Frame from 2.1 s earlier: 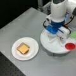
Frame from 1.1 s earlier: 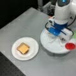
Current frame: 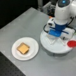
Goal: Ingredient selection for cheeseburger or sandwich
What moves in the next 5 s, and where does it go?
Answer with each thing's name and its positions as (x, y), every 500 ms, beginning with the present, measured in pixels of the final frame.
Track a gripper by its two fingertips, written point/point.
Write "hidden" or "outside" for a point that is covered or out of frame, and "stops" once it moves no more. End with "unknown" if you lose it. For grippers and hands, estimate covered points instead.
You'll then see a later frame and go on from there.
plain bread slice: hidden hidden hidden (50, 27) (49, 28) (48, 28) (47, 29) stops
red tomato slice: (72, 44) (73, 41) (73, 39) (74, 37) (73, 35) (73, 34) (73, 33) stops
green lettuce leaf: (72, 32) hidden hidden hidden hidden hidden hidden hidden (60, 26) stops
gripper: (54, 35)/(63, 39) (54, 36)/(64, 38) (54, 37)/(64, 37) (54, 37)/(64, 36) (54, 38)/(63, 35) (54, 39)/(63, 35) (57, 36)/(66, 32) (58, 33)/(68, 31) (55, 26)/(66, 24) (49, 23)/(60, 21) (46, 22)/(56, 20)

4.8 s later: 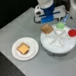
gripper: (47, 23)/(58, 21) (45, 20)/(54, 18) (42, 18)/(51, 17) (43, 20)/(51, 17) (39, 21)/(45, 18) (38, 25)/(42, 22) (38, 27)/(41, 24) (40, 27)/(42, 24) (43, 28)/(45, 25) (44, 29)/(46, 25) (44, 29)/(47, 26)

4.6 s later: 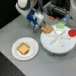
plain bread slice: (47, 29) (47, 29) (47, 29) (47, 29) (47, 28) (47, 28) (46, 27) (45, 24) (41, 24) (35, 29) (29, 34)
gripper: (44, 29)/(46, 26) (45, 29)/(47, 26) (45, 28)/(48, 25) (46, 28)/(48, 25) (46, 27)/(47, 26) (46, 27)/(47, 26) (46, 25)/(46, 25) (45, 21)/(46, 21) (41, 20)/(42, 20) (35, 28)/(35, 27) (27, 31)/(27, 31)

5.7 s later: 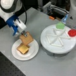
plain bread slice: (26, 38) (23, 41) (22, 43) (22, 44) (23, 45) (23, 45) (23, 46) (23, 46) (23, 47) (24, 48) (24, 48)
gripper: (26, 37)/(27, 37) (24, 39)/(24, 39) (22, 41)/(22, 41) (22, 43)/(22, 42) (22, 43)/(23, 43) (22, 43)/(23, 43) (23, 44)/(23, 44) (23, 44)/(23, 44) (22, 44)/(24, 44) (21, 44)/(24, 43) (21, 44)/(24, 43)

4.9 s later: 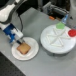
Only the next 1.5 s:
gripper: (21, 44)/(24, 43) (18, 42)/(22, 41) (16, 36)/(20, 36) (18, 30)/(25, 32)

